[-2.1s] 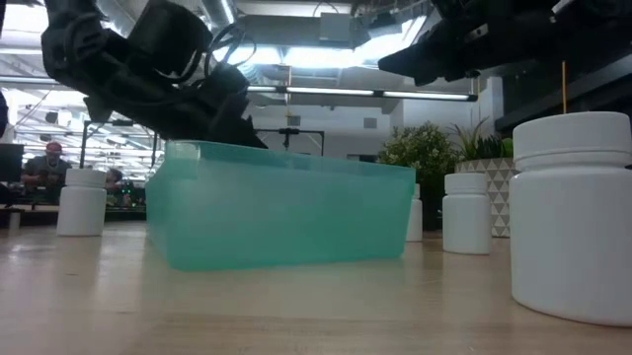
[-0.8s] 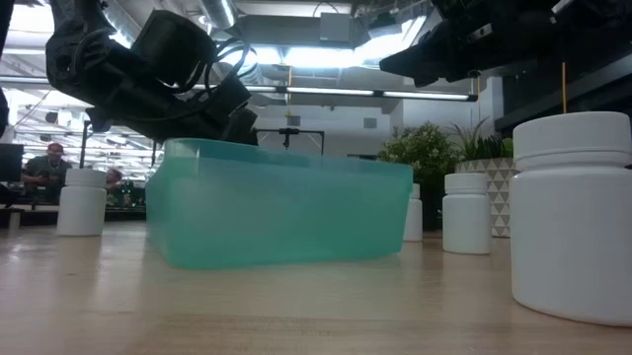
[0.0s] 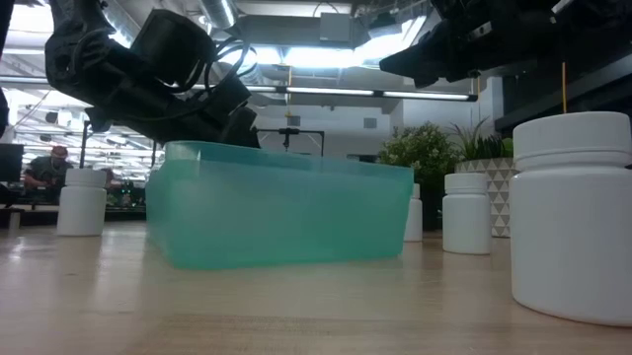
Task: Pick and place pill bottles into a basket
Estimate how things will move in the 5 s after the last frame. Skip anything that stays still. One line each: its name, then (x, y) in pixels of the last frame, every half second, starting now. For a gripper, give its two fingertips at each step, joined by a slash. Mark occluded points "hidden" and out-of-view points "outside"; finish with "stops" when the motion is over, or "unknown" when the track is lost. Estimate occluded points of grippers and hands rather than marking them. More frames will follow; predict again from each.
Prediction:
robot's left gripper: (276, 183)/(285, 181) (283, 152)/(291, 149) (266, 93)/(269, 85) (219, 68)/(202, 49) (211, 71)/(196, 54) (219, 56)/(205, 47) (219, 55)/(216, 55) (217, 65)/(216, 65) (216, 76)/(216, 76) stops
robot's right gripper: (382, 61)/(382, 61) (382, 58)/(381, 59) (382, 59)/(381, 59) (382, 59)/(381, 60) (382, 60)/(382, 61) (388, 60)/(388, 60) (445, 36)/(444, 36) (465, 45)/(464, 45) (478, 98)/(478, 98) (482, 88)/(468, 100) (480, 94)/(459, 113)

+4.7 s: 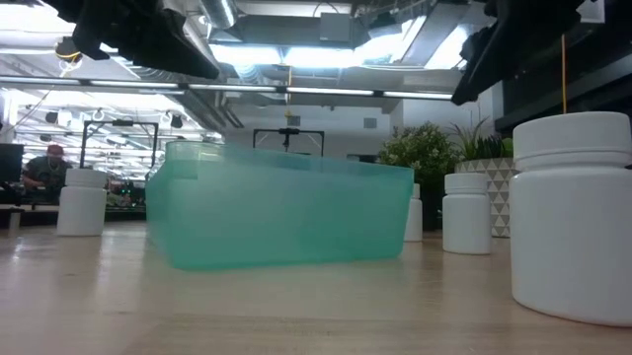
white pill bottle: (466, 213) (466, 213) (466, 213) (466, 213) (462, 202) (450, 176) (431, 147) (382, 107) (331, 81) (281, 75) (240, 79)
robot's left gripper: (217, 75)/(217, 75) (217, 75)/(217, 75) (217, 75)/(217, 75) (217, 75)/(217, 75) (217, 75)/(217, 75) (217, 75)/(217, 75) (212, 82)/(212, 82) (191, 64)/(191, 64) (183, 86)/(183, 86) (184, 79)/(184, 79) (184, 78)/(184, 78)
robot's right gripper: (479, 79)/(459, 98) (483, 122)/(459, 133) (489, 166)/(467, 167) (486, 196)/(464, 190) (480, 193)/(462, 188) (477, 187)/(466, 185) (437, 124)/(431, 128) (393, 86)/(386, 94) (333, 56)/(325, 65) (276, 60)/(268, 68) (249, 56)/(244, 64)

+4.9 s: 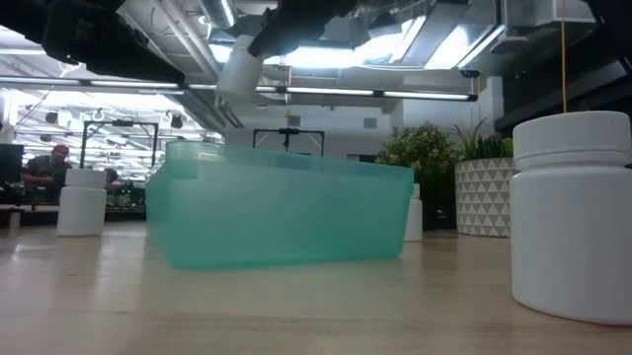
white pill bottle: (241, 71) (236, 110) (230, 150) hidden hidden hidden hidden hidden hidden hidden hidden
robot's left gripper: (184, 78)/(184, 78) (184, 78)/(184, 78) (184, 78)/(183, 78) (183, 79)/(183, 79) (183, 79)/(183, 79) (183, 79)/(183, 79) (183, 79)/(183, 79) (183, 80)/(183, 80) (181, 80)/(181, 80) (159, 95)/(159, 95) (154, 86)/(154, 86)
robot's right gripper: (252, 48)/(246, 56) (243, 113)/(238, 115) (243, 133)/(237, 133) (244, 167)/(239, 165) (244, 181)/(238, 178) (244, 183)/(237, 178) (247, 184)/(240, 180) (246, 137)/(239, 137) (250, 96)/(250, 97) (230, 92)/(230, 92) (213, 102)/(213, 102)

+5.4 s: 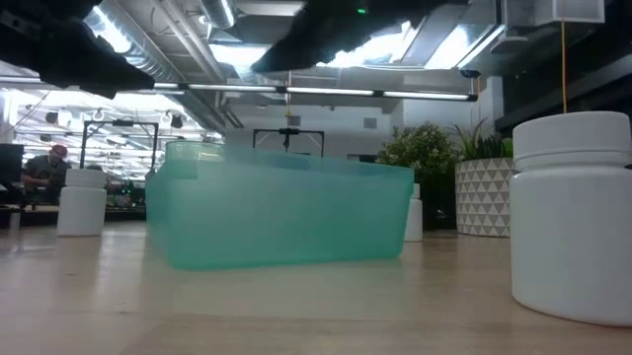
robot's left gripper: (153, 82)/(152, 82) (157, 82)/(156, 81) (169, 83)/(159, 77) (177, 56)/(169, 38) (161, 70)/(151, 57) (88, 126)/(79, 115) (81, 136)/(69, 129) (78, 155)/(65, 159) (83, 167)/(73, 172) (92, 173)/(84, 177) (95, 177)/(88, 180)
robot's right gripper: (257, 66)/(257, 66) (339, 63)/(339, 63) (359, 63)/(358, 64) (359, 59)/(359, 59) (362, 76)/(361, 76) (363, 82)/(363, 83) stops

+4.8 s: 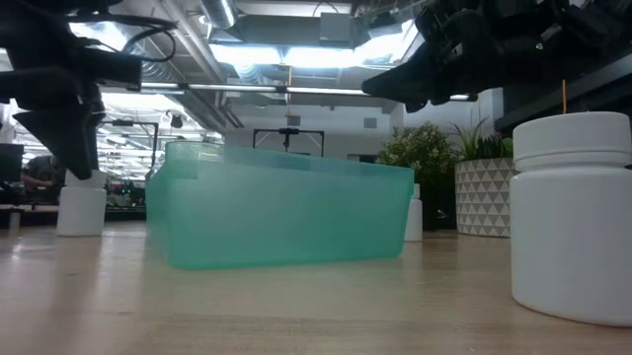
white pill bottle: (83, 202) (83, 202) (84, 203) (83, 203) (89, 181) (102, 139) (122, 125) (166, 128) hidden hidden hidden
robot's left gripper: (95, 175)/(87, 179) (90, 179)/(84, 181) (91, 179)/(86, 181) (92, 178)/(87, 180) (94, 165)/(87, 164) (105, 115)/(97, 110) (130, 91)/(123, 84) (175, 95)/(168, 88) (192, 136)/(185, 133) (195, 171)/(186, 172) (199, 173)/(190, 175)

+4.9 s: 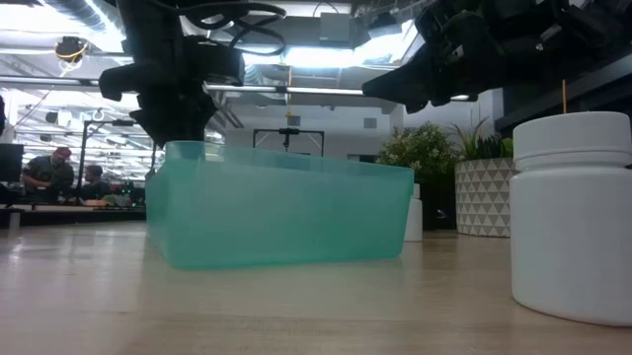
robot's left gripper: (199, 172)/(191, 174) (199, 173)/(190, 175) (200, 173)/(190, 175) (201, 172)/(190, 175) (191, 150)/(177, 149) (172, 94)/(159, 84) (116, 89)/(97, 75) (42, 68)/(3, 51) (8, 50)/outside outside outside

